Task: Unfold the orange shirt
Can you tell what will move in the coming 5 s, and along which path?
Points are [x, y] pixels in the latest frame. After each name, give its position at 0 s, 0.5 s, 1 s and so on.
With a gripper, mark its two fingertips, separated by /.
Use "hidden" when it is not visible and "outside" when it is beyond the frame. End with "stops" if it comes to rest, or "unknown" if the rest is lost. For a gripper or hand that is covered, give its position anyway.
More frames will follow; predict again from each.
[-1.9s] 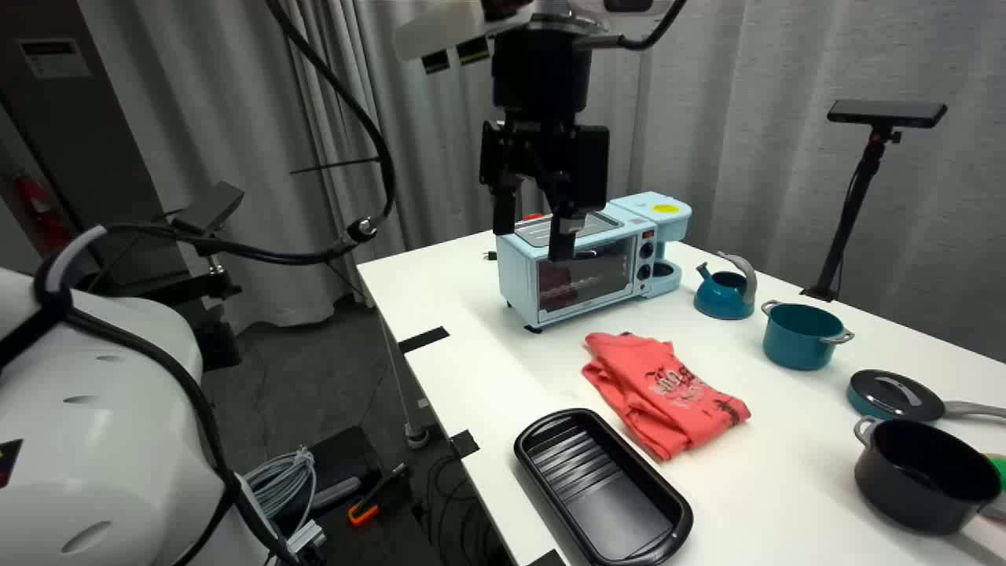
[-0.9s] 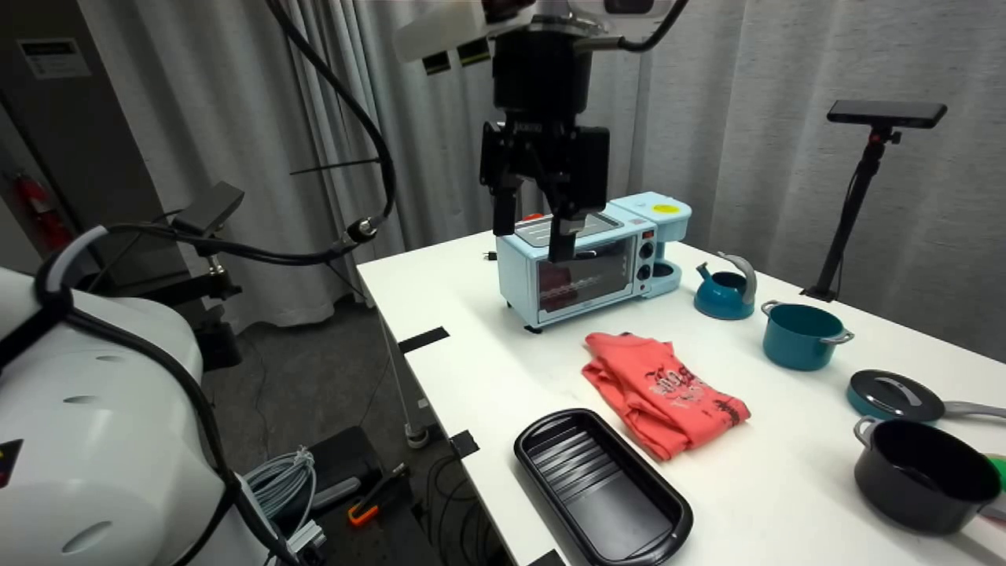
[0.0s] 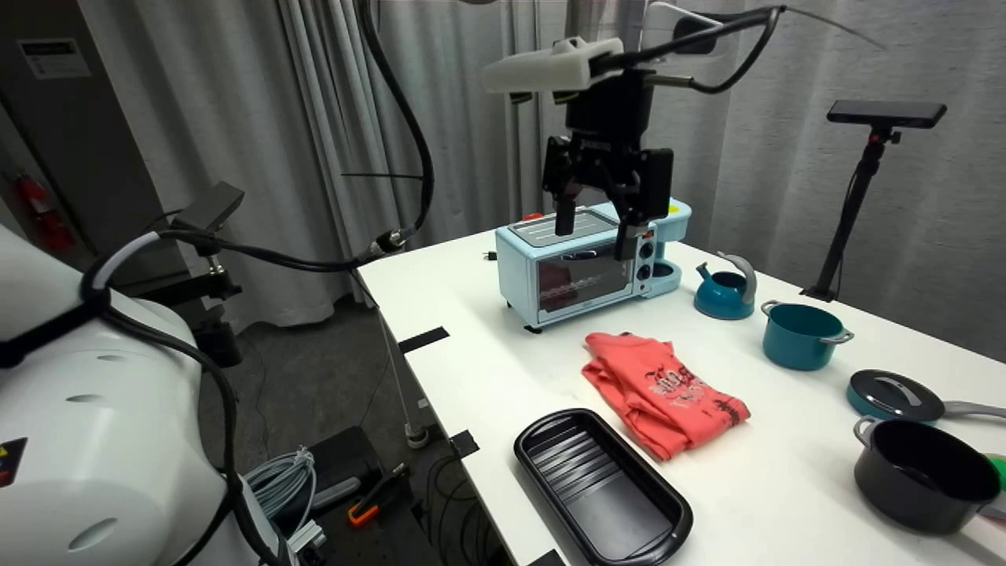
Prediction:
gripper: [626, 259]/[570, 236] [630, 252]/[582, 234] [630, 268]/[591, 249] [625, 269]/[588, 249] [627, 285]/[590, 265] [624, 314]/[590, 293] [625, 317]/[593, 298] [627, 326]/[597, 307] [644, 352]/[614, 332] [645, 359]/[621, 342] [640, 350]/[634, 345]

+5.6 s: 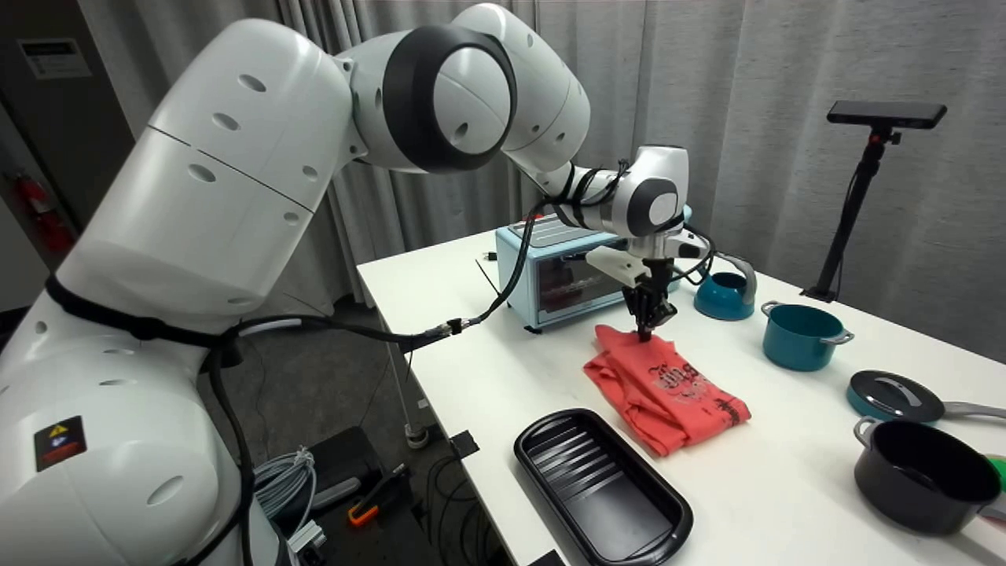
orange shirt: [662, 390] [662, 380] [666, 380] [687, 392] [710, 422] [734, 456] [747, 469] stops
gripper: [645, 340]/[644, 339] [656, 313]/[655, 312] [684, 320]/[683, 319] [753, 364]/[752, 363] [830, 451]/[829, 449] [897, 535]/[894, 524] [921, 562]/[908, 506] [915, 496]/[893, 430] [810, 384]/[790, 340] [768, 398]/[750, 358] [744, 430]/[727, 392]

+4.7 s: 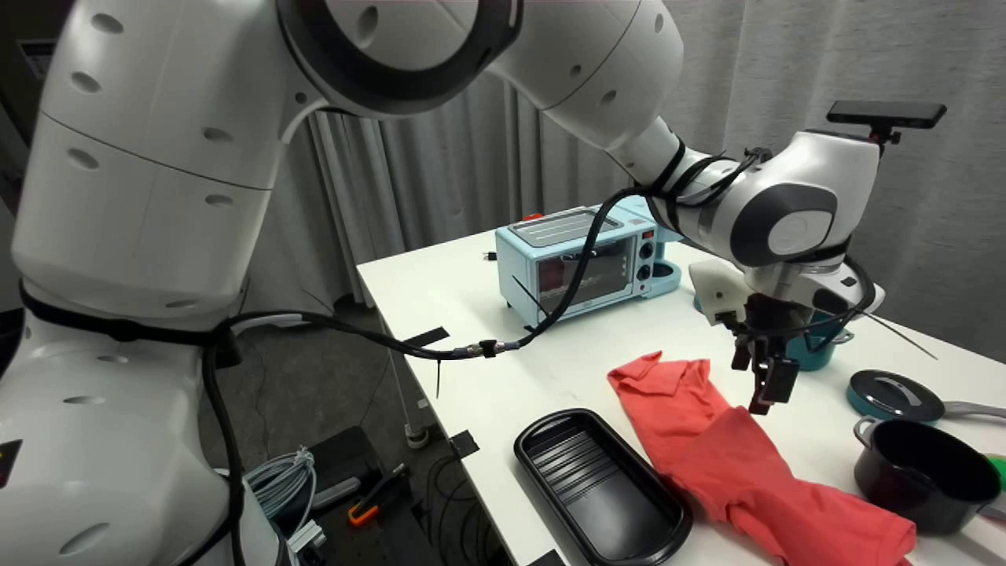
gripper: [758, 412]/[740, 372] [743, 436]/[728, 402] [750, 444]/[745, 433] [779, 458]/[778, 456] [852, 511]/[850, 504] [870, 523]/[855, 476] [823, 443]/[803, 391] [742, 387]/[728, 346] [727, 383]/[719, 362] [724, 382]/[724, 381] [689, 392]/[689, 392]

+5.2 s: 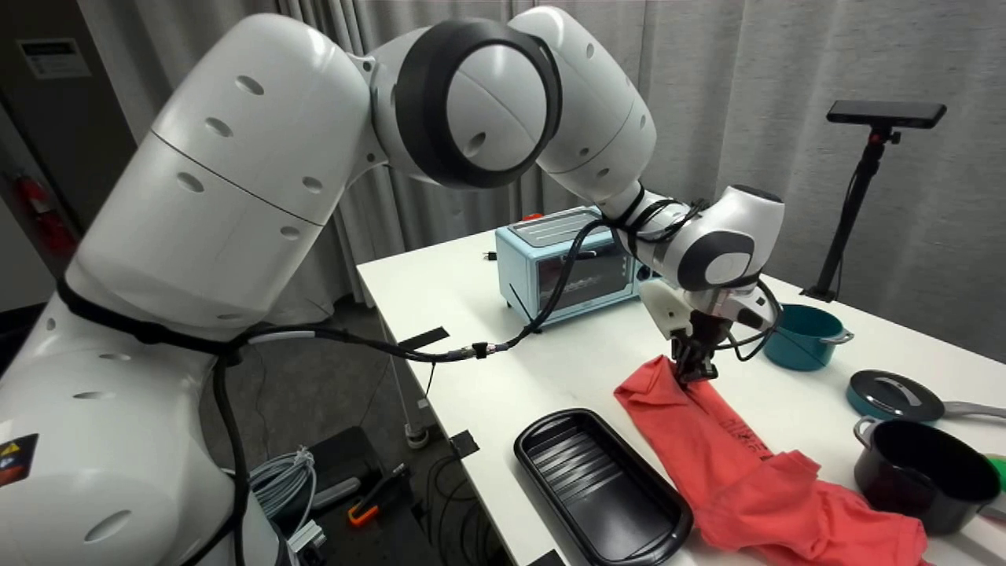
orange shirt: [753, 476] [728, 453] [709, 437] stops
gripper: [679, 390]/[678, 390] [650, 369]/[650, 369] [638, 353]/[638, 353] [637, 342]/[636, 341] [668, 328]/[667, 328] [689, 318]/[688, 318] [691, 320]/[691, 320] [691, 330]/[680, 315] [690, 332]/[678, 316] [700, 351]/[673, 313] [678, 367]/[650, 322]

